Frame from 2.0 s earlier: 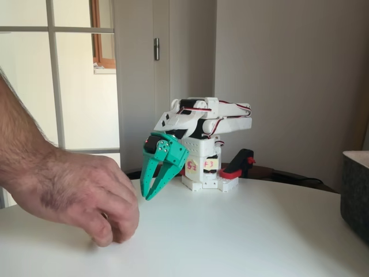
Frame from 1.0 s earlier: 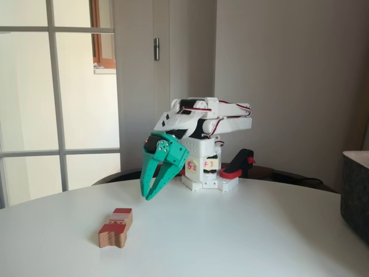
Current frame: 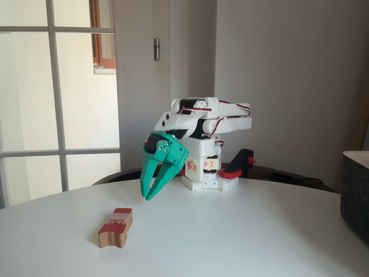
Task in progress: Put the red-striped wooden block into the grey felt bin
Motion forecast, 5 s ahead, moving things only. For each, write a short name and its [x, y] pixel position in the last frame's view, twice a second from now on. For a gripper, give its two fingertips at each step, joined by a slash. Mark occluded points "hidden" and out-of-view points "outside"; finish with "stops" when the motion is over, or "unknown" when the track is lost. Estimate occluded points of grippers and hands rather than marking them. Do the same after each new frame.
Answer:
green robot gripper: [144, 196]/[148, 200] [144, 196]/[148, 200] [144, 196]/[148, 200] [142, 194]/[146, 198] [137, 173]/[141, 177] [129, 136]/[135, 140] [133, 173]/[148, 173] [130, 189]/[156, 184] [102, 191]/[147, 186] [115, 206]/[164, 202] [78, 221]/[132, 217]

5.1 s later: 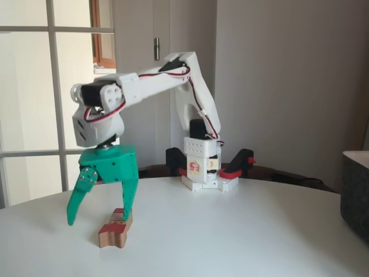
red-striped wooden block: [116, 227] [112, 228] [109, 228] [112, 232] [112, 230] [99, 194] [153, 124] [287, 72] hidden hidden hidden
green robot gripper: [70, 224]/[126, 220] [79, 229]/[123, 227] [88, 234]/[121, 233] [96, 238]/[124, 236] [99, 236]/[125, 231] [82, 202]/[114, 194] [135, 131]/[167, 131] [280, 70]/[296, 90] outside outside [262, 66]/[265, 71]

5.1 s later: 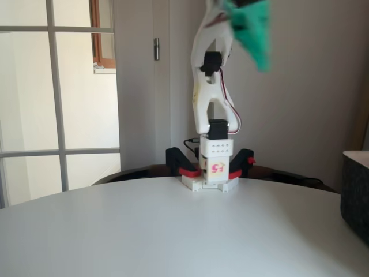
green robot gripper: [262, 66]/[265, 71] [144, 110]/[153, 119] [122, 191]/[126, 194] [127, 193]/[131, 197] [131, 196]/[135, 200] stops

